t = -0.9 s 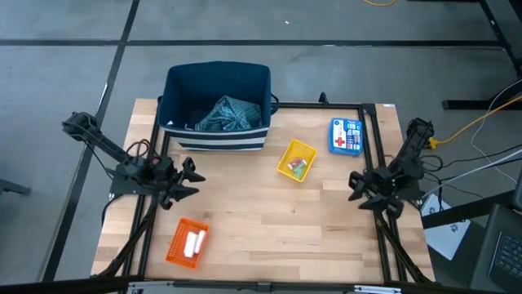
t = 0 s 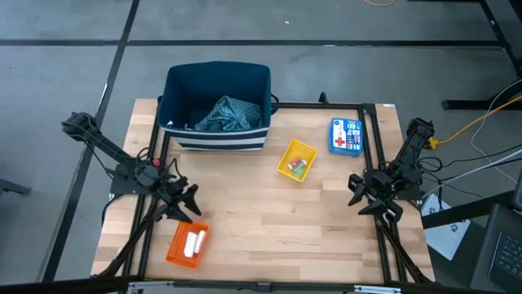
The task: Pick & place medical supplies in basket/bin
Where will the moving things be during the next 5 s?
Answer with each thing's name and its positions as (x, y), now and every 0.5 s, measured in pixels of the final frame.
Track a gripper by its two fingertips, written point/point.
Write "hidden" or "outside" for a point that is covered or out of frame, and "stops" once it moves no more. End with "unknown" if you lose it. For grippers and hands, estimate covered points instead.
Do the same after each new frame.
robot's left gripper: (199, 220)/(190, 227) (199, 205)/(191, 212) (202, 190)/(196, 197) (206, 178)/(201, 185) stops
robot's right gripper: (359, 213)/(349, 205) (352, 216)/(344, 207) (351, 219)/(343, 210) (337, 199)/(331, 190) (328, 170)/(327, 162) stops

